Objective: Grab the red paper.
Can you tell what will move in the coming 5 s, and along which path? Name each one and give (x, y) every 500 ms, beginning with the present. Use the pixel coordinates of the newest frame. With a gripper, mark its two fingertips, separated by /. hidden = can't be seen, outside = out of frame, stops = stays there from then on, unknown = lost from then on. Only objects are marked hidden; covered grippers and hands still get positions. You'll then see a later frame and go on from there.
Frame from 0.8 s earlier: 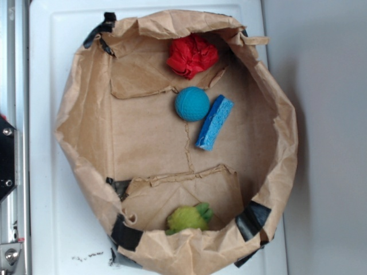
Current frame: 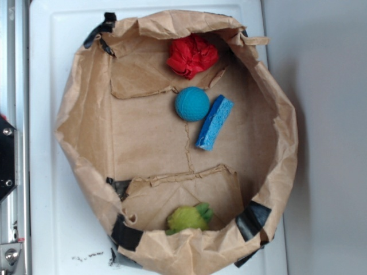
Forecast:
red crumpled paper: (193, 56) (193, 56) (193, 56) (193, 56) (193, 56) (194, 55) (198, 55) (205, 55) (206, 54) (202, 55) (199, 58)
blue sponge: (214, 123) (214, 123) (214, 123) (214, 123) (214, 123) (215, 123) (216, 124) (216, 125) (215, 129) (216, 131) (217, 132)
robot's right gripper: outside outside outside/(12, 259) (145, 150)/(178, 217) (194, 132)/(232, 186) (189, 122)/(223, 173) (170, 97)/(197, 143) (207, 98)/(239, 138) (211, 96)/(244, 137) (209, 78)/(245, 123) (211, 56)/(250, 98)

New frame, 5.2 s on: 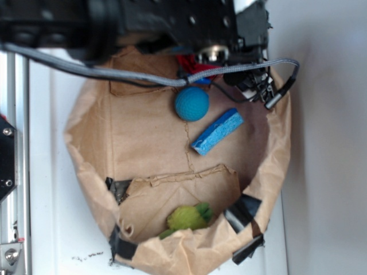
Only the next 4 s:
red crumpled paper: (199, 59) hidden hidden (192, 61) hidden hidden hidden (178, 90) (173, 82)
blue ball: (192, 104) (191, 103) (191, 104) (190, 104) (190, 107) (190, 111) (187, 118) (175, 125) (154, 120)
robot's right gripper: (215, 51)/(254, 91) (212, 49)/(250, 86) (196, 55)/(228, 97) (192, 48)/(224, 94) (198, 48)/(231, 89) (209, 54)/(237, 92) (211, 70)/(230, 95) (203, 76)/(222, 101) (200, 66)/(221, 93)

